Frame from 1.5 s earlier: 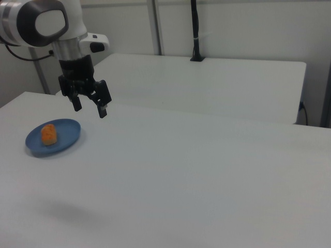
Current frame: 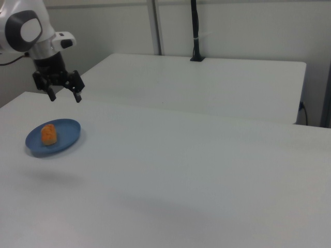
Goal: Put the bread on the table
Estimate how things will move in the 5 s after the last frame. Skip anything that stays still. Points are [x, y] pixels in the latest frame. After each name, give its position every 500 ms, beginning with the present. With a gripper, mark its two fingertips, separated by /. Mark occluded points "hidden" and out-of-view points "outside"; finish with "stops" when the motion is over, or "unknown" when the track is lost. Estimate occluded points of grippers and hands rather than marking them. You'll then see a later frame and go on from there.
orange bread roll: [49, 134] [49, 134] [49, 134] [49, 134] [49, 134] [50, 135] [47, 129] [43, 121] [39, 112] [28, 125] [17, 139]
black robot gripper: [53, 100]/[79, 101] [36, 107]/[61, 106] [37, 117]/[61, 115] [39, 127]/[61, 125] [40, 135]/[61, 133] [43, 133]/[57, 134] [42, 127]/[53, 128] [38, 118]/[48, 121] [35, 110]/[44, 113] [24, 123]/[33, 127] [13, 137]/[22, 141]

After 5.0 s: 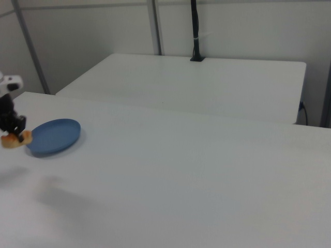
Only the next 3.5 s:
orange bread roll: [17, 139] [9, 158] [1, 177] [0, 181] stops
black robot gripper: [12, 138]/[21, 142] outside outside outside outside [12, 149]/[18, 154] [38, 124]/[55, 127] [58, 104]/[84, 107]

